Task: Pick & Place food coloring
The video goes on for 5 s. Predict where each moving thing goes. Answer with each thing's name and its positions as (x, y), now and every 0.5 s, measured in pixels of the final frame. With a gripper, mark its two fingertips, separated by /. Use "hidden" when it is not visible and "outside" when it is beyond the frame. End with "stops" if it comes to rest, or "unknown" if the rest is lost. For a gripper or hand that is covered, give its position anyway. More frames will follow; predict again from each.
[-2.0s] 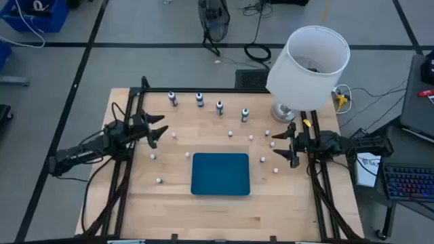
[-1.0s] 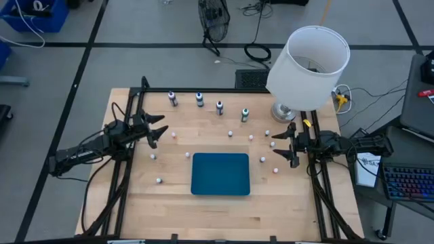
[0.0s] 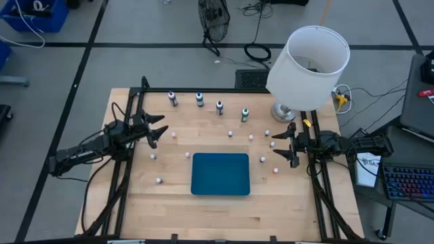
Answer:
robot's right gripper: (270, 151)/(270, 140) (270, 151)/(270, 140) (270, 151)/(270, 140) (271, 150)/(270, 139) (273, 139)/(273, 131) (273, 145)/(272, 137) (269, 157)/(274, 151) (281, 167)/(287, 160) (276, 172)/(281, 165) (273, 173)/(278, 166) (273, 172)/(278, 166)

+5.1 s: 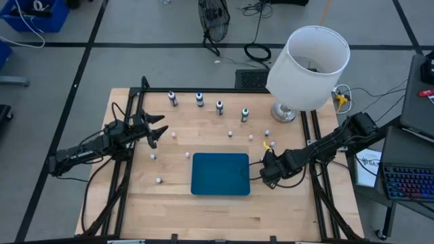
robot's right gripper: (273, 172)/(277, 167) (275, 170)/(276, 168) (264, 171)/(265, 169) (242, 162)/(242, 160) (228, 172)/(228, 170) (237, 189)/(237, 187) (241, 190)/(241, 187) (239, 191)/(240, 186) (239, 191)/(241, 183) (253, 173)/(256, 165) (264, 159)/(268, 153)

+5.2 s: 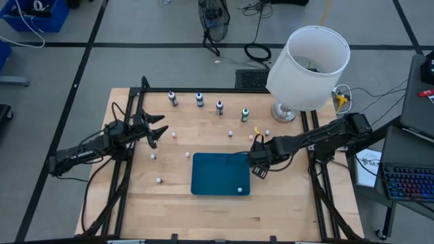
robot's right gripper: (262, 162)/(266, 156) (260, 161)/(264, 155) (260, 162)/(264, 156) (262, 161)/(264, 157) (260, 159)/(261, 158) (246, 156)/(247, 154) (233, 168)/(234, 166) (236, 168)/(237, 166) (235, 165)/(235, 163) (234, 166)/(235, 161) (235, 164)/(236, 159)

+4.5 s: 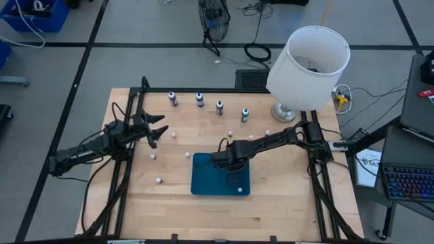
robot's right gripper: (234, 166)/(235, 161) (235, 164)/(236, 159) (254, 151)/(257, 145) (273, 142)/(279, 136) (272, 145)/(278, 139) (270, 146)/(276, 140) (271, 145)/(275, 141) (273, 144)/(274, 143) (257, 150)/(258, 149) (241, 167)/(242, 165) (241, 171)/(241, 170)

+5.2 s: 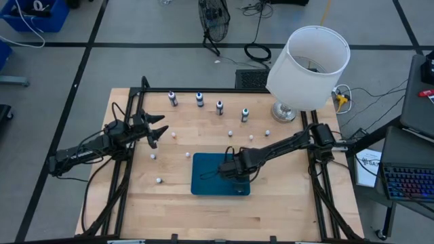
robot's right gripper: (240, 172)/(241, 170) (241, 173)/(242, 169) (243, 169)/(244, 164) (263, 134)/(269, 127) (266, 134)/(273, 127) (265, 134)/(272, 128) stops

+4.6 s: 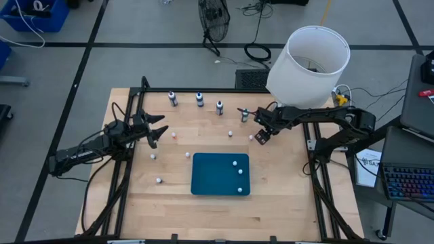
robot's right gripper: (263, 135)/(270, 129) (265, 135)/(270, 130) (265, 134)/(268, 131) (265, 133)/(267, 131) (264, 136)/(268, 132) (265, 136)/(269, 133) (266, 136)/(269, 133) (267, 135)/(268, 133) (258, 145)/(259, 144) (246, 162)/(247, 160) (244, 165)/(244, 163)

